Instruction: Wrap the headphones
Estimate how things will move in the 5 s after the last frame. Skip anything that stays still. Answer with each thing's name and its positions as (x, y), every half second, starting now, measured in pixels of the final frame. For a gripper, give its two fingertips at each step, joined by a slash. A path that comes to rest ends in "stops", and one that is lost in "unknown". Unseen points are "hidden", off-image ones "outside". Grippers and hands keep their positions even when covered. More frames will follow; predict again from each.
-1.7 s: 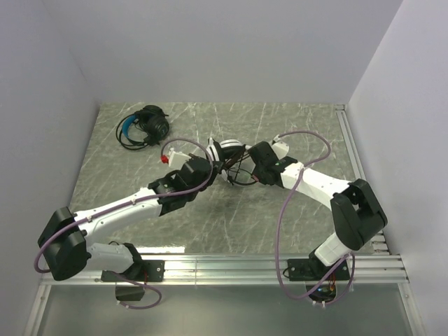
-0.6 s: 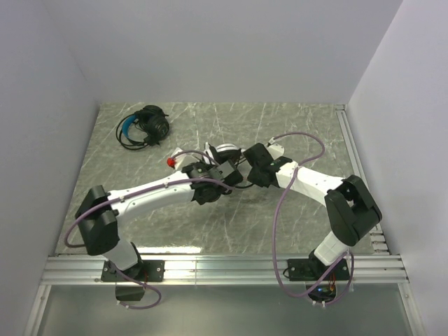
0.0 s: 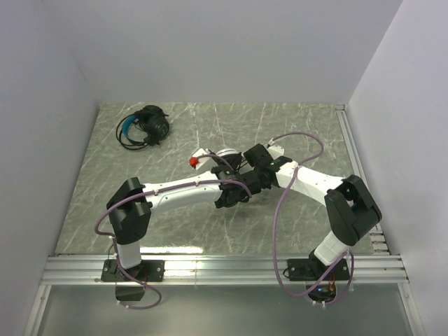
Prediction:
white and black headphones: (230, 168) (233, 174) (235, 181) (236, 183) (236, 183) (236, 183) (236, 183) (236, 183) (237, 183) stops
left gripper: (254, 173)/(259, 181) (252, 175)/(257, 184) (249, 178)/(254, 187) (246, 181)/(251, 190) (245, 181)/(250, 190) (245, 180)/(250, 190) (244, 180)/(249, 190) (244, 180)/(249, 190) (249, 178)/(254, 188) (258, 174)/(263, 184) (261, 170)/(266, 179)
right gripper: (245, 168)/(249, 178) (248, 174)/(252, 183) (251, 179)/(255, 188) (251, 181)/(253, 190) (255, 179)/(255, 188) (253, 175)/(255, 185) (247, 175)/(250, 186) (246, 175)/(250, 186) (249, 175)/(252, 185) (254, 172)/(257, 182) (256, 174)/(259, 184)

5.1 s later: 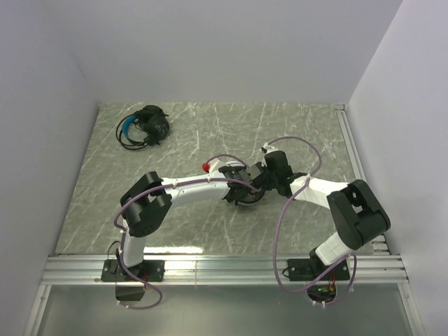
left gripper: (262, 168)/(267, 177) (262, 160)/(267, 169) (264, 158)/(269, 167) (265, 156)/(270, 166) (265, 156)/(270, 165) (262, 154)/(268, 164) (246, 154)/(255, 165) (207, 160)/(213, 166) (187, 166)/(193, 171) (187, 168)/(193, 174) (190, 169)/(196, 175)
right gripper: (256, 176)/(259, 185) (258, 176)/(260, 185) (257, 179)/(260, 187) (256, 180)/(260, 188) (255, 181)/(259, 189) (254, 181)/(258, 188) (253, 180)/(257, 187) (254, 180)/(257, 187) (256, 175)/(260, 182) (256, 172)/(260, 178) (257, 169)/(261, 176)

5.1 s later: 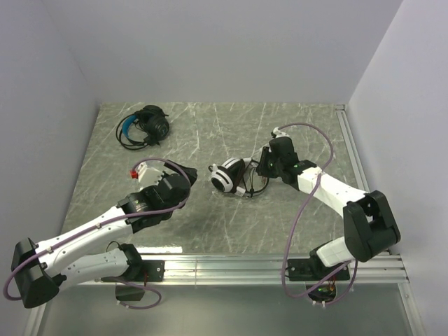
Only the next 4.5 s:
left gripper: (190, 169)/(196, 175) (193, 169)/(199, 175) (195, 169)/(200, 175) (195, 169)/(201, 175) (196, 168)/(202, 174) (198, 168)/(203, 174) (198, 167)/(204, 174) (198, 167)/(204, 176) (190, 171)/(194, 183) (177, 178)/(175, 194)
right gripper: (257, 169)/(261, 175) (253, 168)/(258, 174) (251, 170)/(256, 175) (252, 167)/(258, 172) (254, 164)/(259, 168) (256, 163)/(262, 168) (261, 164)/(267, 170) (271, 166)/(275, 177) (279, 168)/(282, 185) (286, 171)/(287, 191)

